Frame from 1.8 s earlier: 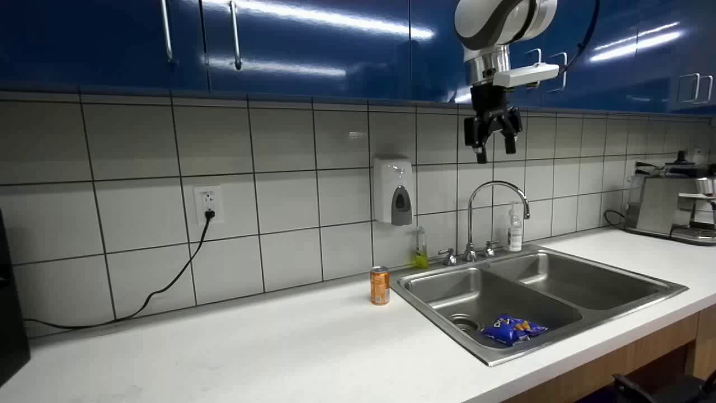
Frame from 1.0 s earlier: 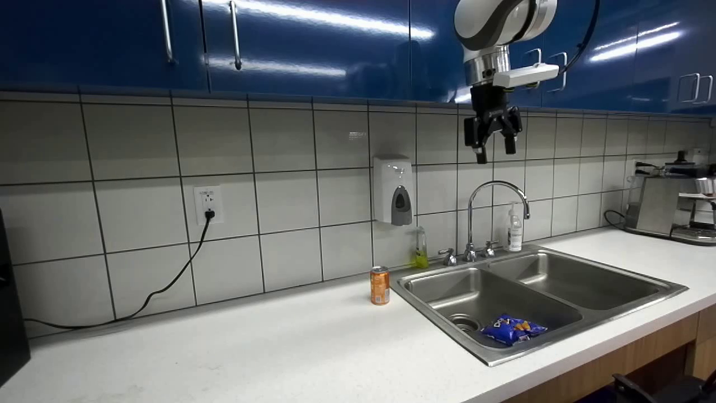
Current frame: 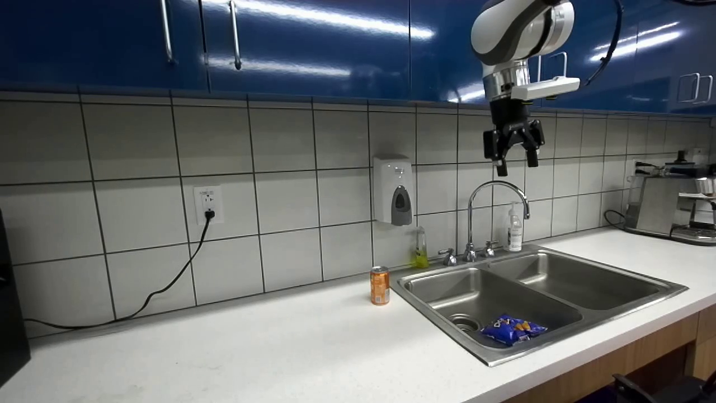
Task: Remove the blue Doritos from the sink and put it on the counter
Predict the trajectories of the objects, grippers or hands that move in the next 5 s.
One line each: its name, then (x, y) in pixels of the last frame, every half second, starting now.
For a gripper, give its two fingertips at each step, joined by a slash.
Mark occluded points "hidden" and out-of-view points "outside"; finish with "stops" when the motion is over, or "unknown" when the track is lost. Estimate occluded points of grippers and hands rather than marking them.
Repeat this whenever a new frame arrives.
gripper: (531, 167)/(505, 176) (552, 175)/(524, 184) (551, 191)/(522, 201) (554, 206)/(524, 215) (558, 225)/(528, 234) (554, 246)/(524, 255) (546, 263)/(517, 271) (537, 275)/(508, 283) (530, 283)/(502, 291) stops

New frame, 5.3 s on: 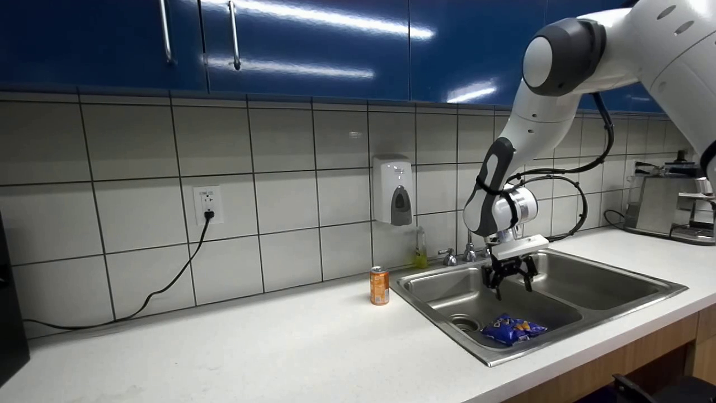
blue Doritos bag: (514, 330) (514, 330) (514, 330) (514, 330) (515, 332) (515, 331) (517, 329) (517, 328) (516, 318) (515, 305) (514, 293)
gripper: (528, 291)/(501, 299) (526, 303)/(500, 312) (528, 311)/(501, 319) (531, 316)/(505, 324) (532, 320)/(506, 329) (527, 325)/(512, 330) (520, 326)/(519, 326) (519, 325)/(519, 325) (514, 315)/(513, 315) (514, 299)/(513, 300) (517, 290)/(517, 290)

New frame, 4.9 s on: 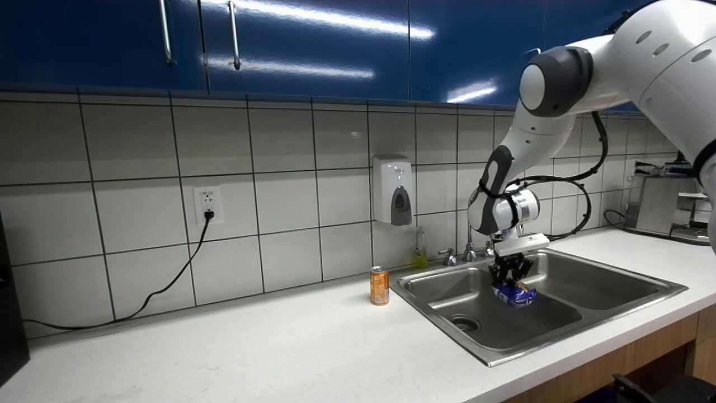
blue Doritos bag: (515, 293) (511, 292) (507, 291) (499, 297) (488, 307) (476, 313) (463, 315) (452, 318) (450, 327) (451, 333) (451, 340)
gripper: (517, 291)/(516, 291) (518, 284)/(517, 284) (510, 284)/(509, 284) (499, 292)/(498, 292) (487, 302)/(486, 303) (473, 308)/(472, 308) (459, 308)/(459, 309) (448, 311)/(447, 312) (447, 320)/(447, 321) (448, 325)/(447, 326) (449, 333)/(448, 334)

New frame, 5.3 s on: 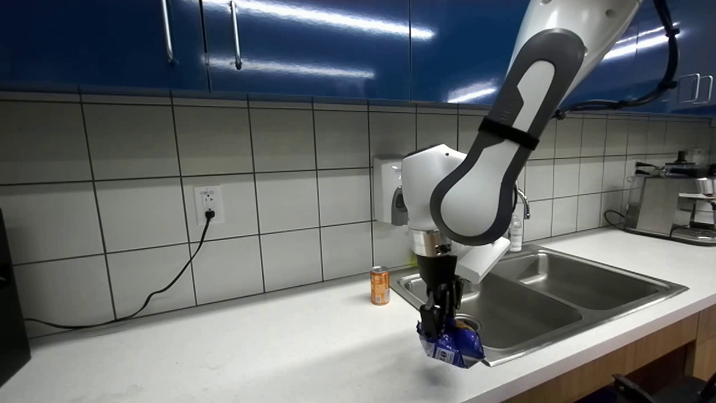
blue Doritos bag: (452, 344) (451, 344) (451, 344) (447, 347) (430, 351) (416, 356) (409, 361) (405, 365) stops
gripper: (448, 333)/(448, 334) (448, 334)/(447, 335) (448, 334)/(447, 335) (447, 337)/(446, 337) (430, 343)/(429, 344) (413, 345)/(413, 346) (409, 354)/(408, 355) (415, 346)/(401, 363) (417, 335)/(395, 360) (420, 322)/(396, 345) (442, 314)/(417, 335)

